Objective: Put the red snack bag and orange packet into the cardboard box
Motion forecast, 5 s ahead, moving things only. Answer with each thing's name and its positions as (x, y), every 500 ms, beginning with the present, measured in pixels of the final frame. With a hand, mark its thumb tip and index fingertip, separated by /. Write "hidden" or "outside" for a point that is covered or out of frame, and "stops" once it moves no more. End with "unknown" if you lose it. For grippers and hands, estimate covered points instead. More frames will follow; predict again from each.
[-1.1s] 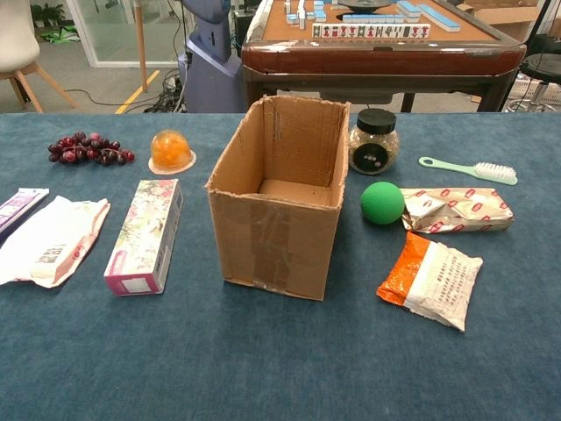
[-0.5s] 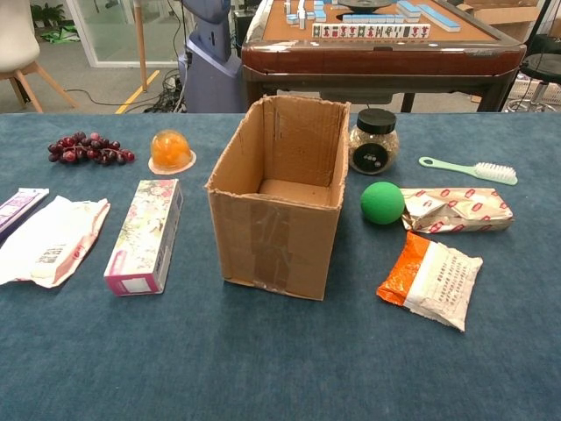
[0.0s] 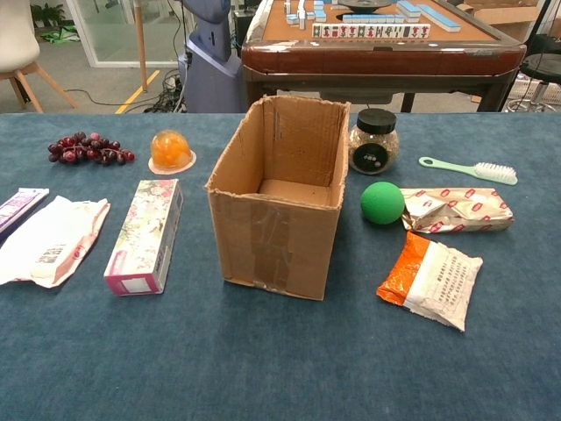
gold snack bag with red logos: (457, 210) (457, 210) (457, 210) (457, 209) (463, 196) (482, 134) (449, 64) (361, 97) (325, 135) (291, 161) (291, 165)
green ball: (382, 203) (382, 203) (382, 203) (377, 203) (357, 203) stops
five-fingered robot hand: outside (513, 209)/(494, 142) (478, 230)/(455, 168) (450, 231)/(437, 185) (447, 205)/(435, 172) (462, 148)/(445, 106) (428, 88)/(401, 42) (354, 122)/(316, 82) (356, 143)/(300, 81) (373, 139)/(296, 49) (483, 209)/(406, 139)

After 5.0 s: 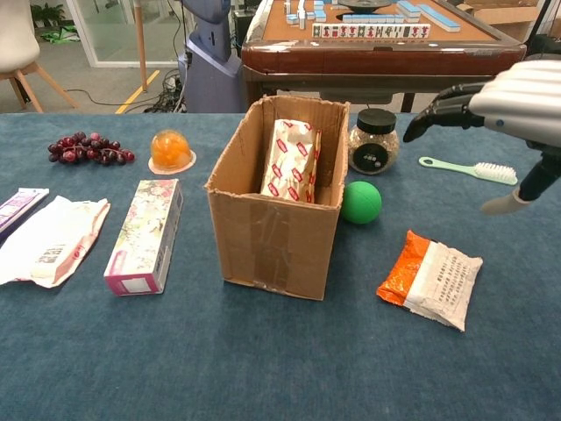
orange and white packet: (430, 280) (430, 280) (432, 280) (440, 274) (434, 218) (366, 104) (310, 147) (291, 191) stops
five-fingered robot hand: (483, 209)/(406, 139) (480, 289)/(402, 230) (463, 311)/(394, 257) (452, 304)/(405, 259) (431, 246)/(395, 191) (363, 132)/(324, 65) (315, 131)/(255, 52) (375, 134)/(302, 38) (452, 125)/(381, 19) outside outside

